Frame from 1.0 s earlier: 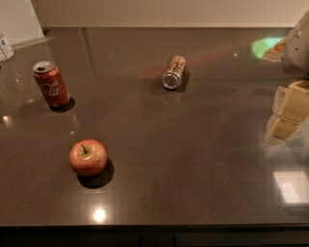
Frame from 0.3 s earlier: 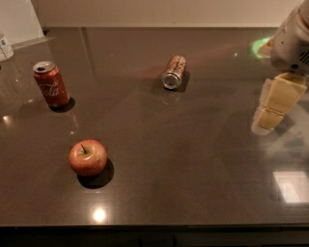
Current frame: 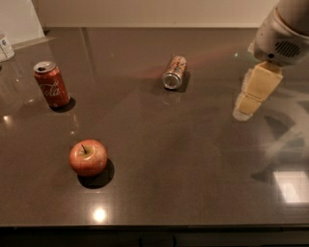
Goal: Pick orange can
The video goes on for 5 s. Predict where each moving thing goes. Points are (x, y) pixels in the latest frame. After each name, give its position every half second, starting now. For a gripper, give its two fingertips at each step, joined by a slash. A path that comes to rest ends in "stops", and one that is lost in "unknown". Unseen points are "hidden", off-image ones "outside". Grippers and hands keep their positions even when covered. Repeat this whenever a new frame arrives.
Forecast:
orange can: (174, 72) (174, 72) (174, 72) (174, 72) (174, 72) (174, 72) (174, 72) (174, 72) (174, 72) (176, 72) (181, 69)
robot gripper: (240, 118)/(250, 49) (219, 100)/(238, 44) (202, 86)/(231, 41) (193, 79)/(232, 44) (188, 74)/(231, 46) (178, 72)/(226, 48) (168, 69)/(220, 51) (159, 69)/(215, 55) (155, 72)/(213, 63) (157, 74)/(206, 68) (167, 76)/(193, 73)

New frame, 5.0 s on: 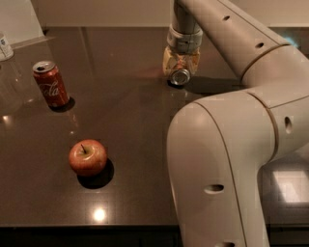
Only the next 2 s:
orange can: (181, 69) (181, 67) (182, 61) (176, 45) (170, 26)
robot gripper: (167, 76)/(193, 73) (171, 78)/(193, 71) (176, 76)/(195, 65) (174, 58)/(189, 48) (170, 40)/(182, 28)

